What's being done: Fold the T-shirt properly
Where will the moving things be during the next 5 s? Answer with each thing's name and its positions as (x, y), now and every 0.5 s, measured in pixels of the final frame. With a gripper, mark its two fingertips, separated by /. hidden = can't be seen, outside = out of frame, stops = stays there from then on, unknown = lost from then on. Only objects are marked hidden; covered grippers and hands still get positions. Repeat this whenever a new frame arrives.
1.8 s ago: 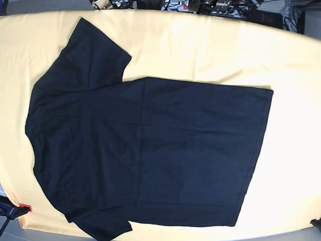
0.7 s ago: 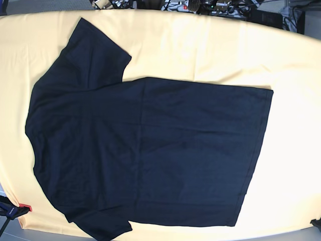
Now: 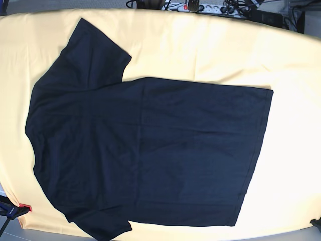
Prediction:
robot's left gripper: outside outside outside (250, 39)/(249, 39) (262, 76)/(260, 71) (269, 93)/(267, 75) (260, 101)/(261, 85) (252, 98)/(252, 97) (248, 100)/(249, 99) stops
robot's right gripper: outside outside outside (64, 25)/(64, 25) (73, 59)/(72, 60) (76, 58)/(75, 59) (76, 58)/(75, 59) (76, 57)/(75, 57) (67, 60)/(54, 68) (78, 49)/(66, 59) (68, 60)/(65, 62)

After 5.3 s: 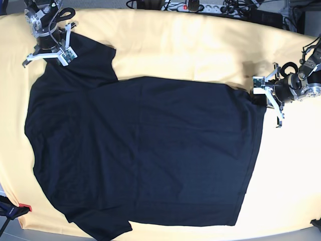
dark navy T-shirt: (135, 144) (132, 132) (127, 106) (124, 109) (122, 119) (120, 130) (121, 134) stops
robot's left gripper: (248, 100)/(248, 99) (252, 77)/(253, 75) (246, 44)/(246, 43) (247, 27)/(248, 25) (240, 78)/(240, 76) (241, 116)/(240, 115) (238, 124)/(238, 123) (238, 124)/(237, 123) (235, 123)/(235, 122) (254, 150)/(242, 130) (242, 103)/(241, 78)
robot's right gripper: (57, 64)/(56, 64) (44, 57)/(43, 58) (29, 19)/(28, 20) (33, 20)/(32, 21) (41, 65)/(40, 66) (45, 94)/(44, 95) (42, 118)/(41, 119) (42, 128)/(41, 128) (33, 132)/(32, 133) (36, 131)/(17, 138) (69, 78)/(55, 93)

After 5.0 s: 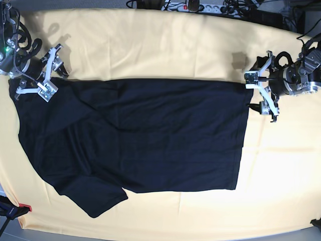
robot's left gripper: (242, 103)/(241, 78) (244, 95)/(244, 71) (233, 97)/(233, 72) (236, 108)/(234, 85) (234, 116)/(231, 93) (230, 118)/(227, 100) (223, 111)/(222, 107) (232, 110)/(232, 109) stops
robot's right gripper: (69, 78)/(55, 93) (71, 71)/(57, 87) (72, 73)/(57, 88) (71, 75)/(56, 89) (71, 75)/(56, 89) (71, 75)/(56, 90) (71, 76)/(56, 90) (59, 77)/(46, 93) (35, 76)/(24, 92) (29, 77)/(16, 90) (21, 89)/(20, 90)

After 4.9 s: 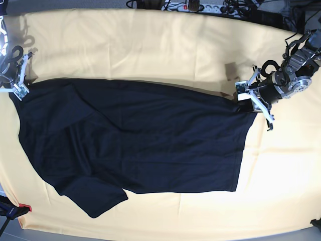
dark navy T-shirt: (121, 138) (125, 130) (126, 117) (128, 100) (130, 87) (130, 84) stops
robot's left gripper: (232, 110)/(232, 109) (234, 82)/(234, 81) (236, 70)/(236, 69) (243, 46)/(243, 45) (246, 33)/(246, 32) (243, 31)/(244, 30) (250, 44)/(256, 21) (250, 53)/(255, 30) (278, 152)/(262, 137) (263, 138)/(249, 139) (238, 131)/(226, 129)
robot's right gripper: (24, 86)/(23, 87) (16, 82)/(15, 83) (19, 60)/(18, 61) (20, 39)/(19, 40) (20, 27)/(19, 28) (18, 25)/(17, 26) (23, 24)/(14, 39) (17, 57)/(7, 74) (2, 76)/outside outside outside

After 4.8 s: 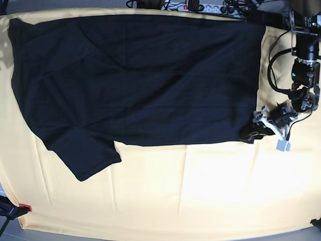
dark navy T-shirt: (130, 83) (130, 83) (130, 83) (130, 83) (130, 83) (131, 85) (133, 89) stops
robot's left gripper: (245, 132)/(233, 131) (234, 146)/(228, 144) (240, 151)/(239, 151) (250, 153)/(236, 151) (251, 139)/(236, 139) (229, 135)/(221, 134) (229, 147)/(229, 147) (231, 156)/(231, 156) (231, 151)/(230, 151) stops
robot's right gripper: outside outside outside (1, 77)/outside (1, 77)/outside (1, 77)/outside (1, 88)/outside outside (24, 143)/(11, 142) (35, 140)/(26, 136) (44, 133)/(35, 130)

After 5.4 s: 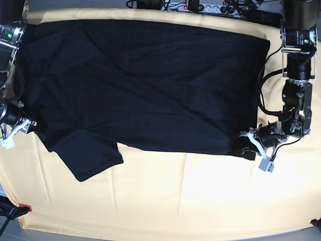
dark navy T-shirt: (134, 90) (136, 93) (138, 103) (139, 112) (140, 114) (138, 107) (138, 105) (138, 100) (137, 98) stops
robot's left gripper: (231, 151)/(230, 151) (232, 155)/(231, 155) (235, 166)/(235, 166) (241, 190)/(240, 190) (238, 169)/(238, 169) (238, 157)/(238, 156) (242, 142)/(242, 142) (245, 134)/(245, 134) (249, 131)/(247, 130) (251, 127)/(243, 123) (255, 130)/(246, 125)
robot's right gripper: (46, 135)/(39, 133) (38, 146)/(37, 146) (34, 155)/(33, 155) (41, 172)/(40, 172) (41, 156)/(40, 156) (39, 143)/(37, 144) (35, 139)/(33, 139) (37, 128)/(35, 128) (37, 128)/(34, 129) (34, 171)/(24, 173) (59, 154)/(47, 152)

